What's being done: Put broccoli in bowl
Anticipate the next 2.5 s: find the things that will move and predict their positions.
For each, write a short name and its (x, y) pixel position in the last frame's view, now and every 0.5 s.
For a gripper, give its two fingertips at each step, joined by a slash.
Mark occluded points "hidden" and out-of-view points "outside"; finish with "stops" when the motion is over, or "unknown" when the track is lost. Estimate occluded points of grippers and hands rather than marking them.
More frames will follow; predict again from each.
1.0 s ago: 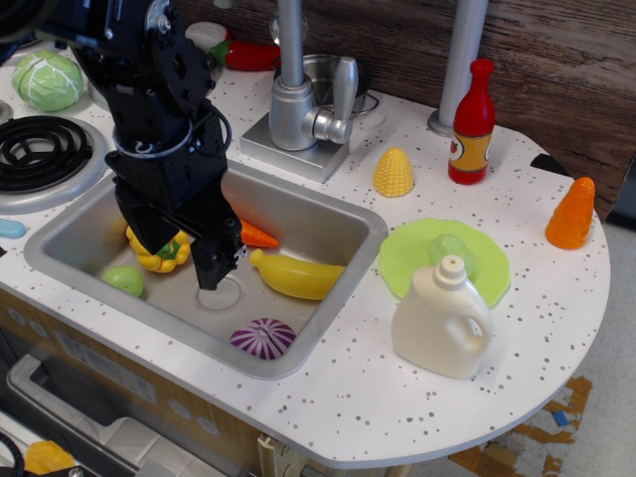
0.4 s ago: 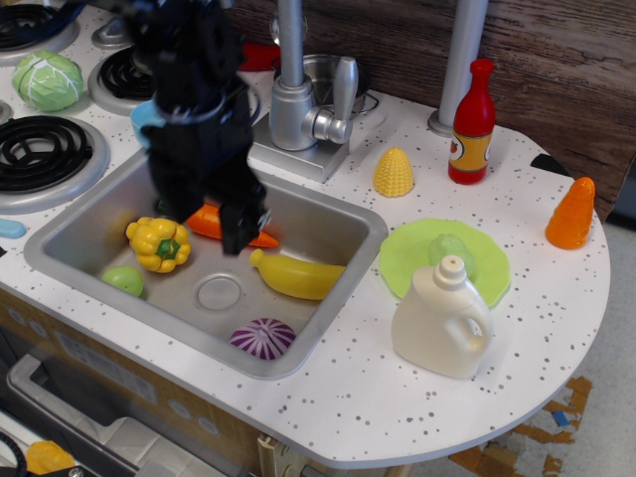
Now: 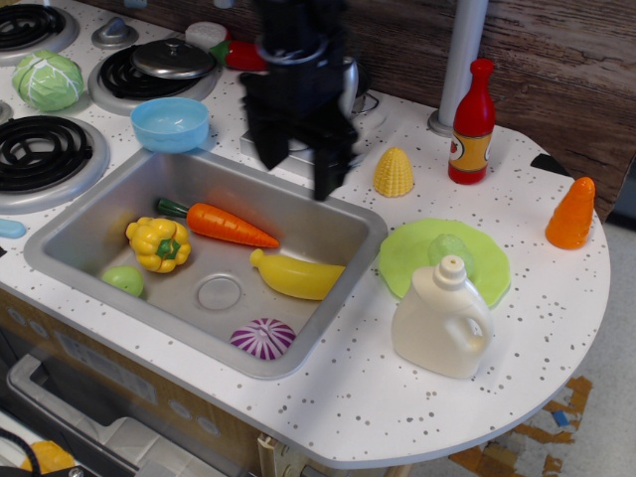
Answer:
green toy broccoli: (451, 254) (451, 254) (450, 254) (446, 254) (408, 220) (372, 186)
black robot gripper: (270, 168)/(321, 200) (385, 180)/(447, 211) (421, 211)/(483, 243) (414, 243)/(475, 275) (380, 219)/(431, 246) (347, 189)/(389, 212)

